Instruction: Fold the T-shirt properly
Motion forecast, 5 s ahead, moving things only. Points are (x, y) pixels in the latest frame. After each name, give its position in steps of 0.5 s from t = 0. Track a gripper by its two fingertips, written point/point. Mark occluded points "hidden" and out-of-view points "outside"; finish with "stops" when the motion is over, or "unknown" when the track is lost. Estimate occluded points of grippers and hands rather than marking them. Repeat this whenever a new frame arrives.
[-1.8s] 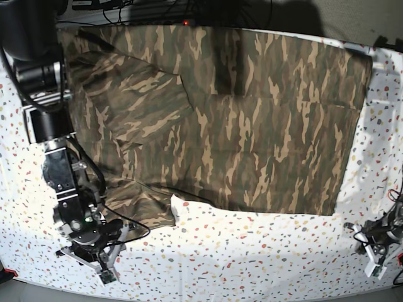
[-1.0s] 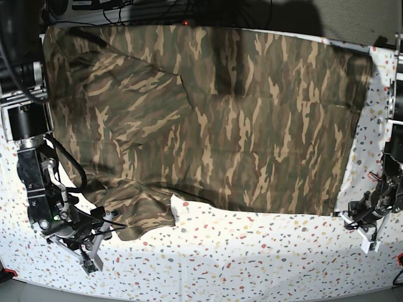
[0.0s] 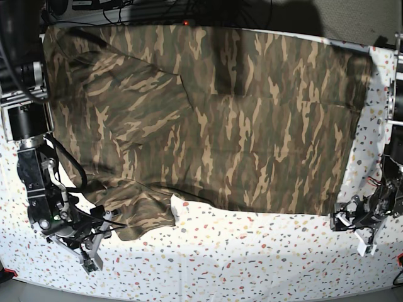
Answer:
robot's left gripper: (353, 224)/(332, 224) (328, 209)/(308, 209) (348, 203)/(328, 205) (322, 198)/(304, 204) (325, 200)/(306, 204) (326, 205)/(324, 205) (325, 205)/(324, 205) (325, 203)/(324, 203) stops
robot's right gripper: (113, 237)/(101, 243) (113, 233)/(101, 239) (109, 224)/(96, 230) (108, 217)/(96, 223) (109, 217)/(96, 223) (108, 216)/(96, 222) (95, 216)/(83, 222) (93, 191)/(76, 197) (106, 197)/(94, 202) (99, 197)/(99, 198) (98, 203)/(98, 203)

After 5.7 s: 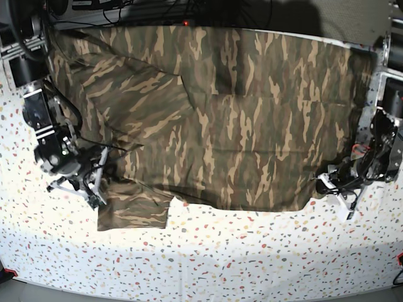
camouflage T-shirt: (205, 119) (204, 109) (204, 103) (203, 98) (203, 94) stops
robot's left gripper: (319, 188)/(318, 188) (339, 189)/(338, 189) (346, 172)/(346, 172) (343, 162)/(342, 162) (342, 149)/(342, 149) (354, 143)/(342, 139) (355, 156)/(338, 150) (349, 149)/(332, 143) (338, 147)/(338, 147) stops
robot's right gripper: (102, 182)/(102, 182) (82, 170)/(82, 170) (74, 164)/(74, 164) (74, 157)/(74, 158) (74, 134)/(74, 134) (81, 123)/(62, 135) (92, 145)/(72, 156) (91, 143)/(71, 154) (91, 143)/(71, 154) (93, 159)/(73, 169) (91, 179)/(76, 179)

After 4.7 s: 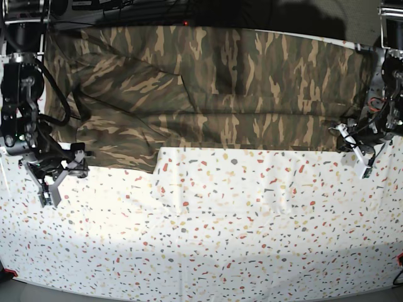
camouflage T-shirt: (203, 93) (203, 93) (203, 93) (203, 92) (204, 91) (205, 89) (205, 88) stops
robot's left gripper: (338, 145)/(338, 145) (338, 145)/(338, 145) (338, 145)/(338, 145) (338, 147)/(337, 146) (346, 145)/(345, 145) (349, 131)/(348, 131) (354, 124)/(353, 124) (355, 119)/(355, 118) (366, 110)/(350, 102) (345, 137)/(331, 123) (350, 131)/(336, 127)
robot's right gripper: (90, 180)/(71, 184) (94, 173)/(80, 171) (97, 169)/(95, 169) (102, 168)/(102, 168) (115, 145)/(115, 145) (89, 115)/(89, 116) (91, 83)/(90, 83) (76, 79)/(75, 80) (80, 71)/(67, 81) (85, 101)/(71, 112) (90, 98)/(76, 109)

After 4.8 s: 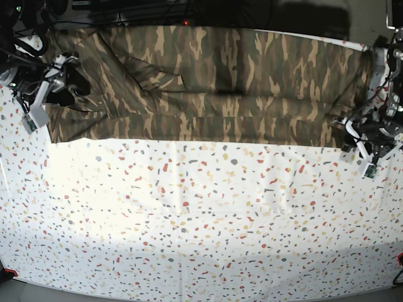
camouflage T-shirt: (206, 86) (208, 85) (210, 84) (210, 84) (210, 85) (211, 86) (211, 86) (212, 88) (208, 114) (205, 122) (206, 123)
robot's left gripper: (357, 150)/(342, 144) (356, 126)/(342, 122) (354, 134)/(339, 129) (353, 139)/(338, 134) (343, 131)/(342, 131) (342, 131)/(342, 130) (342, 130)/(342, 130) (344, 139)/(343, 139) (344, 158)/(343, 157) (327, 168)/(326, 168) (346, 172)/(333, 168)
robot's right gripper: (89, 97)/(76, 109) (90, 98)/(76, 109) (90, 104)/(76, 115) (89, 146)/(75, 155) (93, 153)/(79, 161) (92, 157)/(80, 161) (101, 140)/(100, 140) (101, 155)/(100, 156) (94, 189)/(93, 190) (93, 190)/(92, 190) (99, 187)/(85, 193)

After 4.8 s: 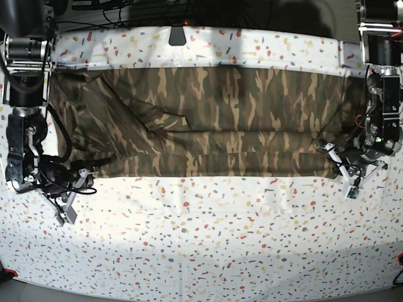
robot's left gripper: (337, 169)/(336, 168) (350, 175)/(336, 169) (356, 157)/(343, 153) (351, 150)/(340, 148) (346, 151)/(345, 151) (346, 147)/(345, 147) (347, 130)/(347, 129) (361, 136)/(352, 131) (369, 138)/(356, 135) (350, 127)/(341, 129) (348, 132)/(347, 132)
robot's right gripper: (97, 188)/(87, 192) (99, 188)/(86, 193) (106, 185)/(93, 190) (106, 185)/(93, 190) (106, 185)/(93, 190) (106, 185)/(93, 190) (106, 184)/(93, 190) (106, 184)/(93, 190) (105, 181)/(92, 187) stops

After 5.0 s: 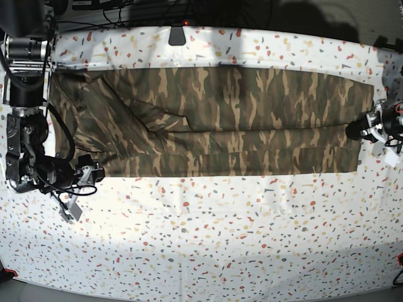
camouflage T-shirt: (207, 122) (201, 125) (192, 127) (173, 126) (163, 126) (158, 125) stops
robot's left gripper: (348, 132)/(347, 132) (331, 145)/(329, 145) (315, 161)/(313, 161) (264, 149)/(262, 148) (231, 156)/(228, 156) (187, 149)/(184, 148) (187, 150)/(173, 145) (199, 176)/(185, 168) (191, 174)/(177, 165) (244, 156)/(233, 146) (272, 125)/(262, 115)
robot's right gripper: (107, 181)/(94, 186) (84, 228)/(72, 228) (61, 209)/(47, 212) (61, 209)/(46, 212) (62, 209)/(47, 213) (62, 210)/(48, 214) (62, 210)/(48, 214) (46, 204)/(27, 210) (33, 155)/(15, 156) (52, 136)/(38, 132) (71, 133)/(68, 132)

